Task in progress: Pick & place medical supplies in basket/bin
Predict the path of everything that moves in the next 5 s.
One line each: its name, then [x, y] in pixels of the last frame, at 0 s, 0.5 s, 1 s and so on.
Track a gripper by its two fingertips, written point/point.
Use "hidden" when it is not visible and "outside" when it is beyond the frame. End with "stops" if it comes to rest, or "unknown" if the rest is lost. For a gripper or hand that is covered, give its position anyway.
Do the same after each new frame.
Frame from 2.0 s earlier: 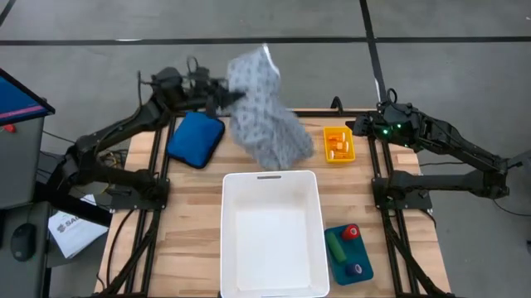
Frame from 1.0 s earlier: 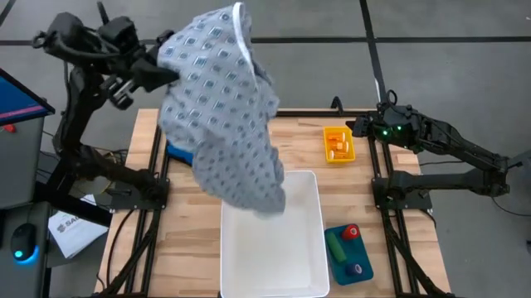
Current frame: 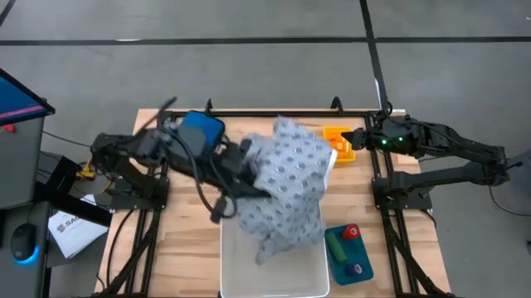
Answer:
gray patterned hospital gown: [284, 187] [288, 228] [279, 238] [274, 243] stops
robot's left gripper: [271, 193]/[270, 193] [284, 230]/[284, 230] [282, 240]/[282, 240] [278, 242]/[278, 242] [268, 218]/[273, 227] [238, 169]/[240, 185] [221, 169]/[222, 173] [213, 168]/[213, 169] [209, 179]/[209, 179] [208, 183]/[208, 184] [215, 189]/[215, 190]
robot's right gripper: [341, 133]/[347, 133] [339, 144]/[345, 142] [340, 151]/[344, 148] [340, 157]/[344, 154] [341, 157]/[346, 154] [350, 159]/[355, 156] [352, 167]/[355, 162] [351, 160]/[354, 156] [344, 154]/[348, 152] [343, 155]/[346, 154] [345, 153]/[349, 151]

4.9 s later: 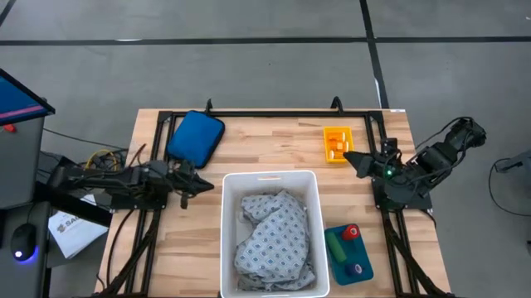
robot's right gripper: [344, 153]/[349, 152] [346, 154]/[350, 148] [327, 165]/[328, 155] [321, 175]/[320, 167] [331, 172]/[331, 164] [334, 175]/[333, 167] [333, 180]/[332, 172] stops

